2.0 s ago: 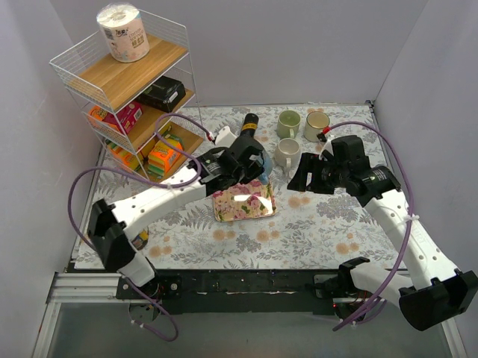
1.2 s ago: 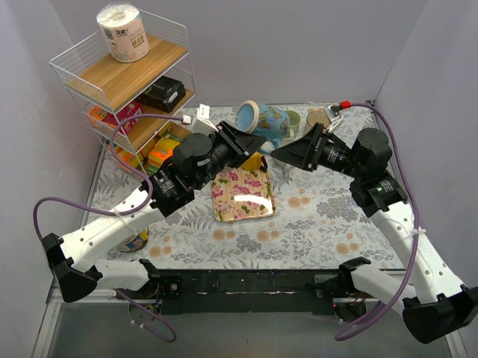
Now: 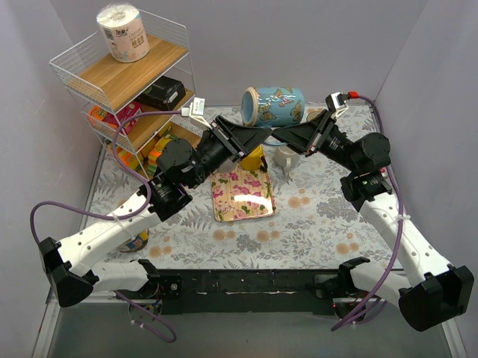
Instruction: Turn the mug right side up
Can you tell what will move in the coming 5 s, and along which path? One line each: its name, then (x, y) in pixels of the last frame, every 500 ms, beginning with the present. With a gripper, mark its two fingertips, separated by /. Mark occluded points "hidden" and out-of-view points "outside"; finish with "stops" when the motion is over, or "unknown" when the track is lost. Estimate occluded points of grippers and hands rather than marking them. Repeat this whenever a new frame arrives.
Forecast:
blue butterfly mug: (273, 108) (276, 114) (316, 125) (333, 146) (327, 160) (319, 156) stops
robot's left gripper: (269, 132)/(272, 129) (251, 142)/(269, 131) (229, 146)/(250, 132) (233, 156)/(257, 144) (232, 157)/(257, 145) (226, 157)/(250, 144) (221, 158)/(245, 144) (213, 168)/(240, 158) (203, 167)/(228, 168) (207, 166)/(222, 170) (212, 164)/(221, 166)
robot's right gripper: (273, 130)/(273, 131) (276, 132)/(277, 133) (321, 130)/(325, 132) (334, 169)/(339, 169) (327, 166)/(331, 166) (320, 164)/(324, 165) (316, 159)/(329, 160) (318, 148)/(335, 151) (317, 149)/(335, 150) (317, 157)/(334, 158) (317, 159)/(332, 160)

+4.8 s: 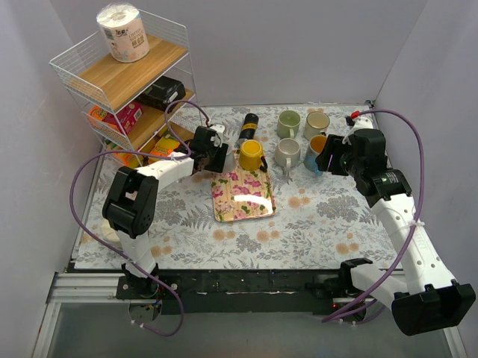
pale grey-blue footed mug: (227, 159) (227, 159) (226, 157) (233, 143) (245, 127) (260, 123) (266, 123) (273, 129) (287, 150) (300, 180) (294, 188)
robot's left gripper: (210, 164)/(221, 167) (213, 163)/(220, 165) (216, 164)/(218, 164) (222, 161)/(225, 161) (241, 141)/(242, 140) (256, 140)/(257, 139) (263, 140)/(263, 139) (262, 145)/(263, 141) (245, 155)/(256, 149) (237, 163)/(255, 154) (232, 172)/(252, 161)
robot's right gripper: (317, 159)/(333, 160) (317, 159)/(332, 161) (317, 159)/(332, 161) (302, 160)/(316, 163) (276, 159)/(284, 157) (261, 152)/(268, 150) (264, 144)/(267, 144) (268, 145)/(268, 145) (295, 168)/(297, 169) (303, 196)/(304, 197) (298, 203)/(299, 203)

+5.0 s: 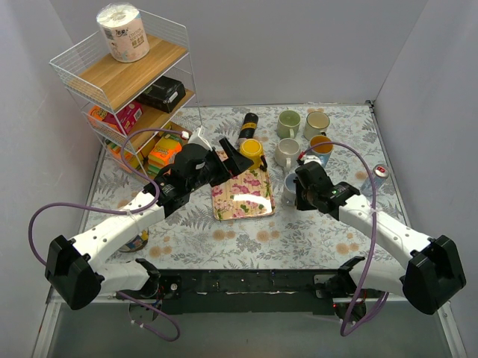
yellow mug with black handle: (252, 155) (252, 155) (252, 155) (252, 155) hidden hidden hidden hidden (252, 133) (267, 105) (274, 99)
robot's left gripper: (232, 172)/(252, 162) (230, 173)/(251, 163) (234, 172)/(256, 162) (247, 168)/(270, 158) (248, 166)/(265, 158) (249, 165)/(263, 159) (252, 163)/(258, 161) (250, 164)/(253, 163) (254, 147)/(257, 145) (268, 120)/(270, 120) (275, 121)/(276, 121)
robot's right gripper: (297, 202)/(299, 202) (294, 202)/(295, 202) (287, 196)/(305, 194) (293, 171)/(314, 172) (306, 174)/(326, 178) (309, 176)/(328, 180) (309, 177)/(327, 181) (308, 180)/(326, 183) (284, 177)/(302, 180) (269, 149)/(277, 151) (277, 135)/(278, 132)

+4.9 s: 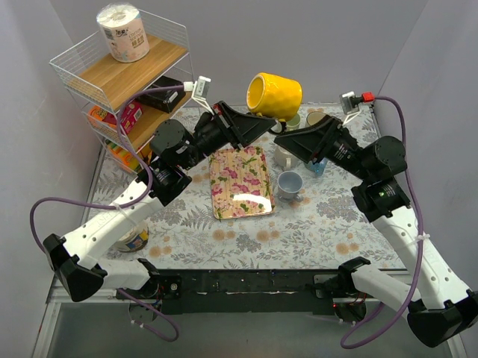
yellow mug with black handle: (274, 98) (276, 101) (273, 99) (270, 100) (274, 111) (303, 143) (333, 165) (333, 183) (324, 189) stops
robot's left gripper: (273, 119)/(275, 119) (273, 125)/(274, 126) (273, 124)/(273, 126) (274, 125)/(278, 134) (261, 133)/(277, 134) (252, 148)/(274, 144) (253, 152)/(275, 149) (252, 154)/(274, 152) (251, 157)/(274, 155) (250, 159)/(272, 157) (237, 160)/(263, 155)
robot's right gripper: (276, 137)/(278, 134) (279, 129)/(279, 128) (275, 127)/(274, 126) (274, 126)/(273, 126) (283, 129)/(284, 130) (310, 152)/(313, 153) (339, 168)/(342, 170) (333, 189)/(336, 189) (325, 195)/(328, 196) (320, 194)/(334, 196) (333, 150)/(355, 157)

